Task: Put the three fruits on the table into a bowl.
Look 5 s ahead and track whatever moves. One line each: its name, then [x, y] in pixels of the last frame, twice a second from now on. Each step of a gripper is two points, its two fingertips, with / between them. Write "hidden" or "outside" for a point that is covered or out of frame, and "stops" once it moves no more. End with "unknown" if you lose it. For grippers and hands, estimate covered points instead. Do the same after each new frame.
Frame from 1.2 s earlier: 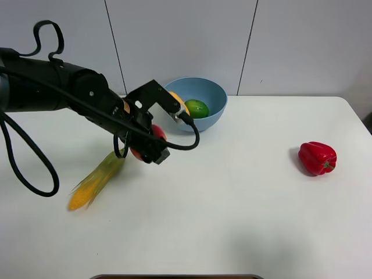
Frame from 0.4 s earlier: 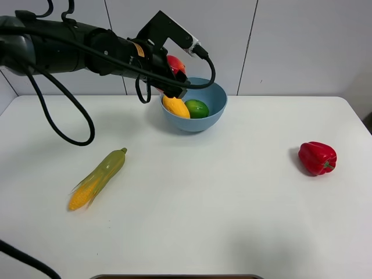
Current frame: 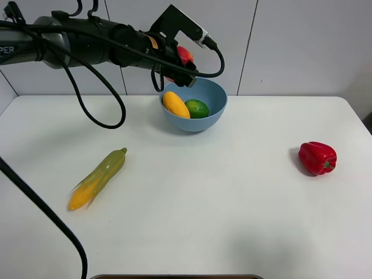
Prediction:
red pomegranate: [177, 63] [183, 72] [186, 82] [187, 88] [189, 88] [195, 84] stops
black robot gripper: [192, 78]/[173, 60] [197, 87]/[179, 69] [200, 95]/[182, 78] [201, 102]/[183, 85] [201, 102]/[181, 84] [204, 101]/[177, 79] [197, 93]/[171, 72] [161, 66]/[140, 54] [97, 55]/[78, 49] outside outside

